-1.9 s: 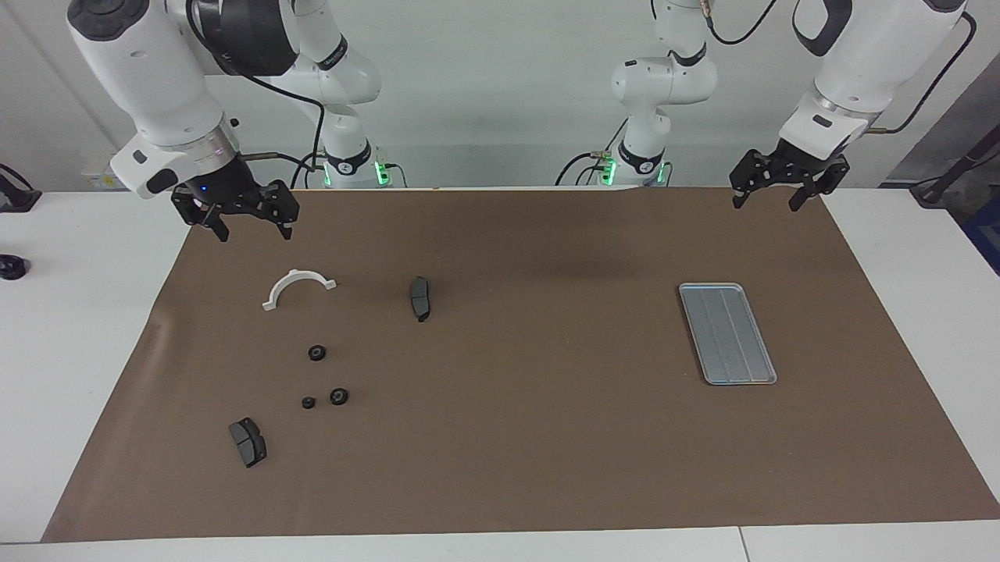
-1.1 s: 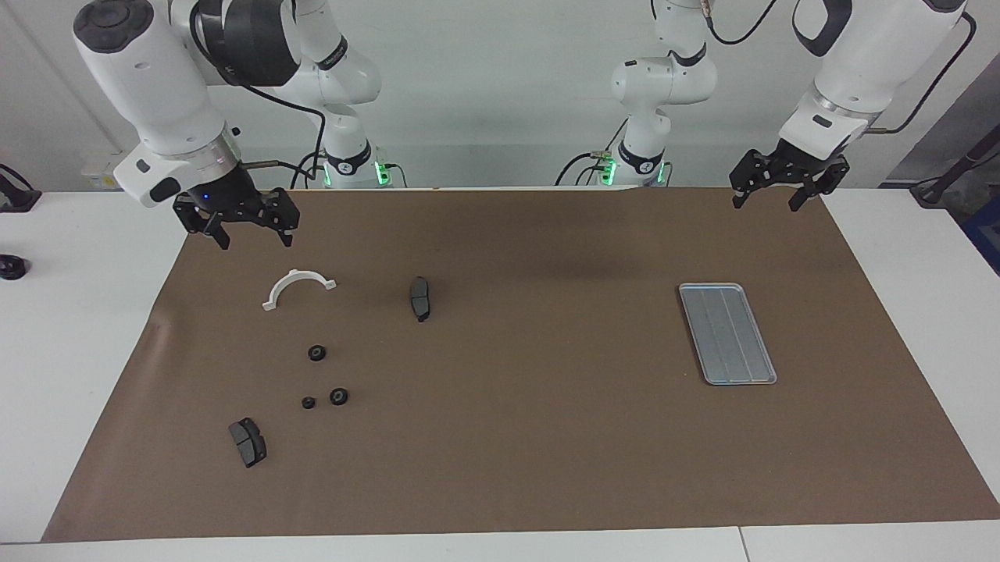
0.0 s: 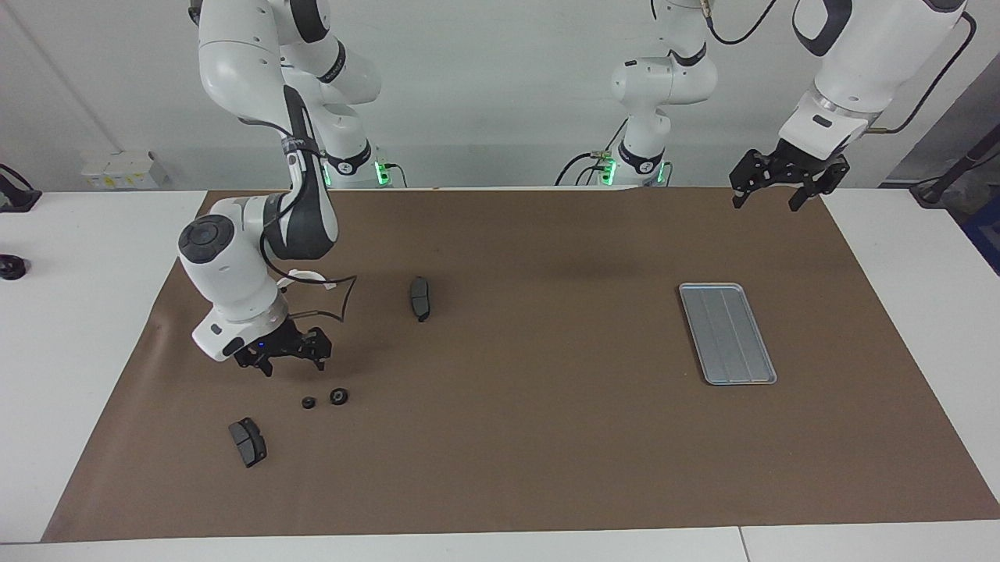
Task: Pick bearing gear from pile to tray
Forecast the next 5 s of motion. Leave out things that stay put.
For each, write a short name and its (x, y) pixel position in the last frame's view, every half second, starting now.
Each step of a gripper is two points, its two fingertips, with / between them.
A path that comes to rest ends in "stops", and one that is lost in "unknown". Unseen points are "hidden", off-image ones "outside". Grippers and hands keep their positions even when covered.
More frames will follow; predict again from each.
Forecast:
small black bearing gear: (308, 403) (308, 403) (308, 403) (308, 403) (308, 403) (308, 403) (308, 403) (308, 403) (363, 390) (430, 370) (491, 346)
robot's right gripper: (270, 372)/(319, 367) (278, 397)/(324, 391) (288, 403)/(322, 397) (293, 406)/(319, 402) (297, 406)/(315, 403) (300, 406)/(313, 404) (300, 406)/(312, 404) (299, 407)/(312, 405) (338, 399)/(351, 396) (423, 375)/(435, 373) (487, 348)/(499, 347)

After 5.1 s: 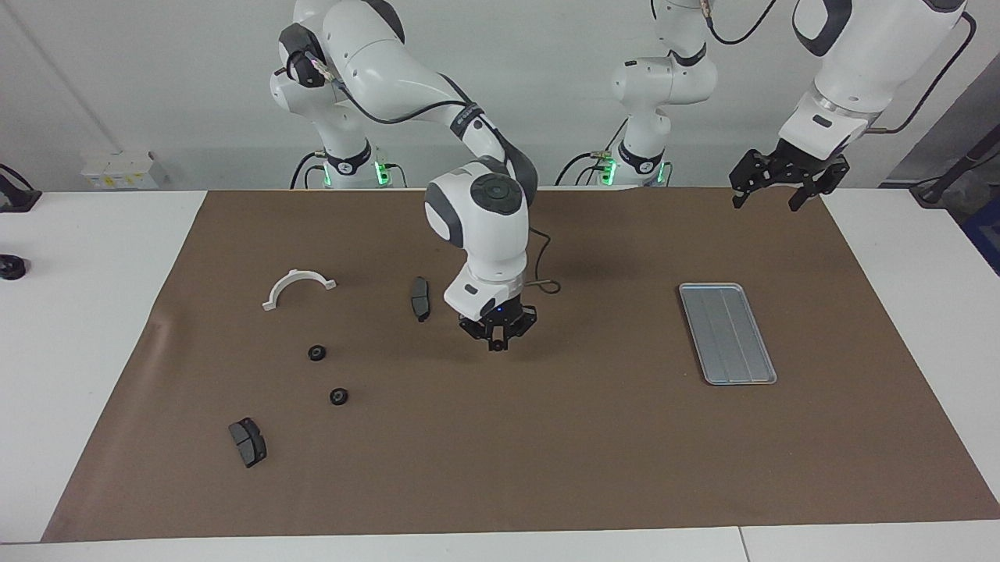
small black bearing gear: (497, 345) (553, 333) (589, 317) (578, 328) (567, 335) stops
robot's left gripper: (741, 203)/(793, 205) (742, 204)/(794, 205) (742, 209)/(793, 211) (742, 210)/(794, 211) (742, 220)/(793, 220) (706, 257)/(751, 250) (609, 300)/(650, 291) (559, 333)/(597, 320) (554, 344)/(580, 334) (551, 341)/(571, 333) (553, 341)/(568, 334)
robot's right gripper: (494, 348)/(506, 348) (546, 337)/(557, 337) (584, 321)/(595, 320) (583, 320)/(597, 319) (570, 324)/(597, 322) (499, 370)/(527, 367) (383, 417)/(414, 415) (312, 423)/(343, 422) (323, 412)/(352, 411) (326, 405)/(353, 403) (324, 402)/(344, 401)

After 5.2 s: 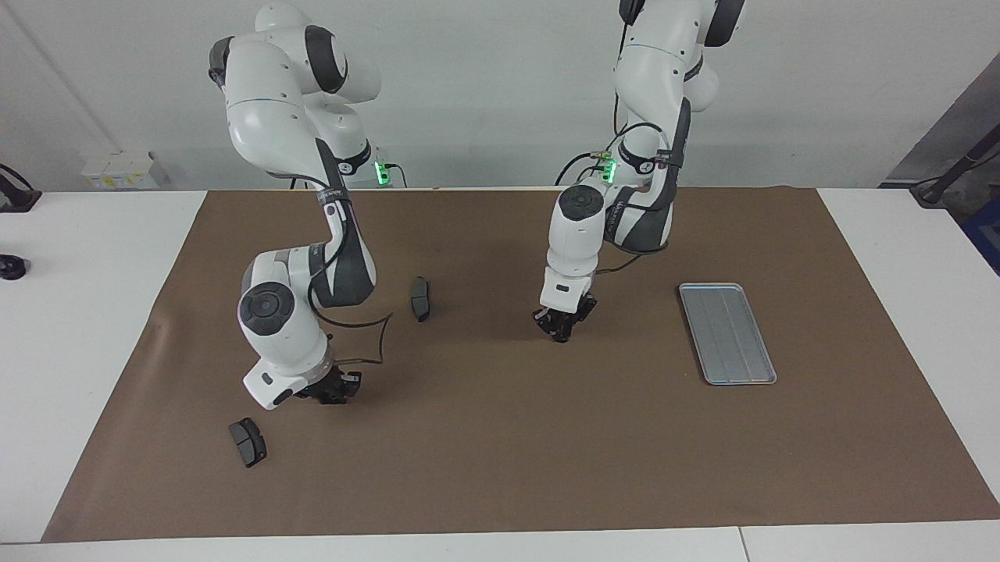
small black bearing gear: (562, 337) (582, 336) (665, 335) (746, 343) (739, 351) (731, 353) stops
black bearing gear: (336, 397) (331, 395) (373, 382) (484, 357) (565, 325) (587, 312) (583, 321) stops
robot's left gripper: (556, 340)/(565, 336) (563, 339)/(572, 335) (666, 335)/(676, 330) (763, 341)/(772, 338) (735, 357)/(744, 355) (726, 354)/(740, 350) (727, 337)/(768, 327) (652, 329)/(692, 317) (574, 334)/(611, 321) (568, 334)/(602, 320) (568, 332)/(592, 321)
robot's right gripper: (324, 401)/(342, 400) (318, 401)/(336, 400) (346, 391)/(365, 389) (476, 360)/(494, 360) (567, 327)/(583, 325) (582, 317)/(597, 315) (576, 320)/(599, 316) (544, 343)/(571, 340) (428, 386)/(459, 383) (305, 406)/(338, 401) (307, 385)/(338, 381)

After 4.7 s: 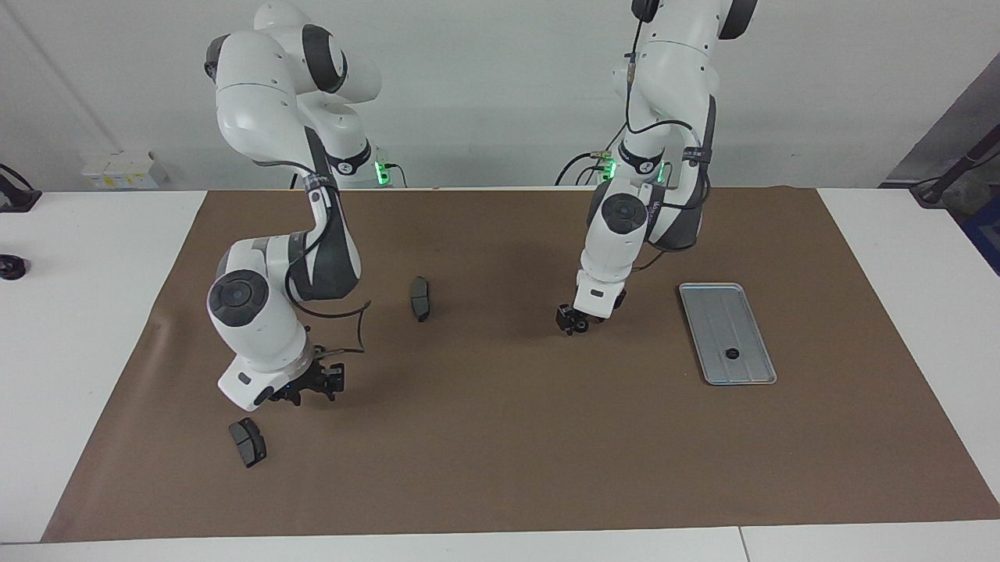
black bearing gear: (581, 325) (581, 325) (580, 325) (611, 320) (709, 309) stops
black bearing gear: (317, 353) hidden hidden (317, 353) (317, 353) (317, 353) (317, 353) (317, 353) (315, 358) (386, 356) (505, 342)
robot's left gripper: (569, 334)/(598, 321) (569, 331)/(591, 322) (574, 330)/(586, 324) (605, 325)/(618, 319) (706, 313)/(720, 308) (711, 319)/(724, 315) (702, 315)/(716, 311) (705, 316)/(743, 308) (696, 295)/(741, 290) (684, 284)/(730, 280) (682, 283)/(728, 279)
robot's right gripper: (299, 401)/(331, 396) (310, 377)/(340, 373) (310, 370)/(339, 366) (304, 363)/(333, 360) (300, 358)/(328, 356) (302, 355)/(328, 353) (306, 352)/(325, 350) (307, 351)/(324, 350) (304, 356)/(321, 354) (378, 356)/(397, 354) (496, 343)/(514, 340)

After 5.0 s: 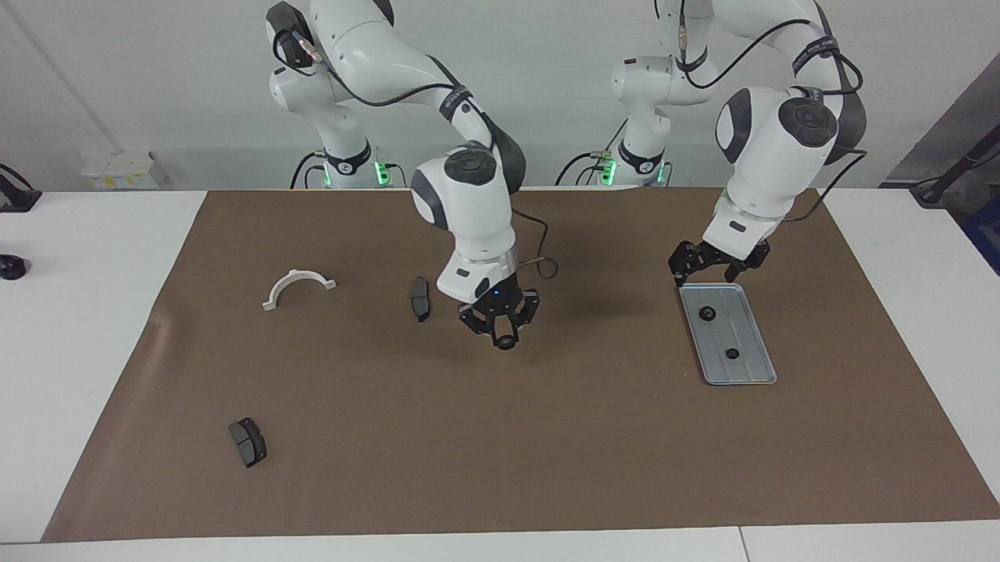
black bearing gear: (505, 342) (572, 345) (597, 326) (590, 347) (589, 350) (589, 350) (589, 350) (589, 350) (602, 348) (681, 334) (737, 319)
robot's left gripper: (682, 283)/(728, 279) (687, 282)/(734, 277) (680, 294)/(725, 287) (681, 298)/(725, 290) (633, 328)/(669, 313) (571, 355)/(605, 338) (579, 359)/(603, 347) (584, 360)/(600, 352) (587, 358)/(600, 352) (684, 341)/(697, 334) (750, 326)/(764, 322)
robot's right gripper: (496, 343)/(514, 340) (564, 349)/(579, 343) (589, 329)/(606, 322) (565, 338)/(594, 328) (454, 345)/(488, 337) (335, 306)/(380, 303) (285, 248)/(337, 249) (257, 203)/(312, 206) (247, 198)/(301, 202) (261, 196)/(315, 198) (280, 192)/(333, 196)

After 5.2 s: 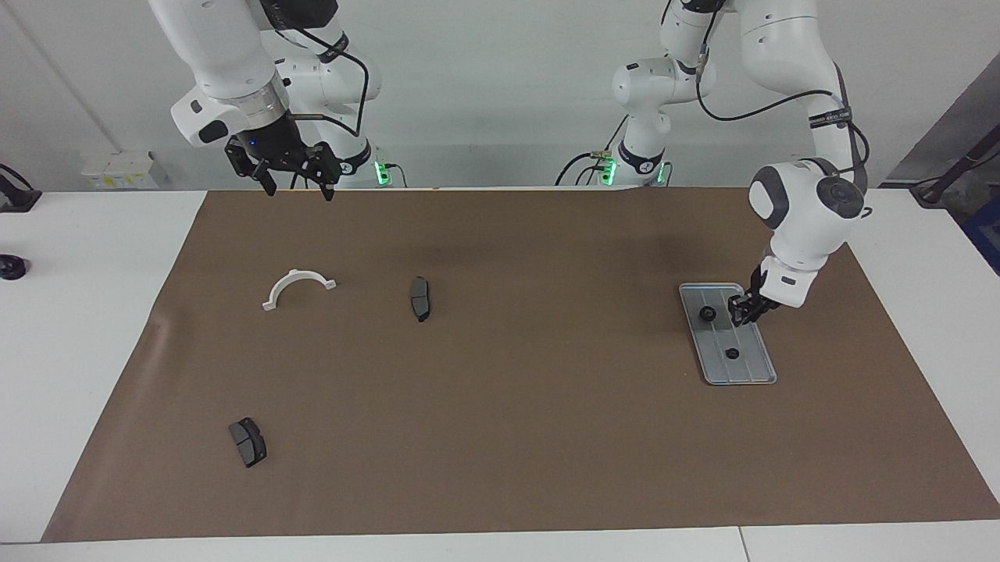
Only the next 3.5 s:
robot's left gripper: (740, 324)/(753, 320) (727, 318)/(741, 314) (731, 318)/(745, 314) (725, 319)/(761, 311) (735, 302)/(780, 299) (744, 246)/(796, 246) (753, 219)/(804, 220) (751, 203)/(803, 204)
robot's right gripper: (275, 192)/(328, 196) (270, 192)/(324, 195) (263, 195)/(318, 194) (253, 201)/(310, 200) (240, 202)/(297, 203) stops

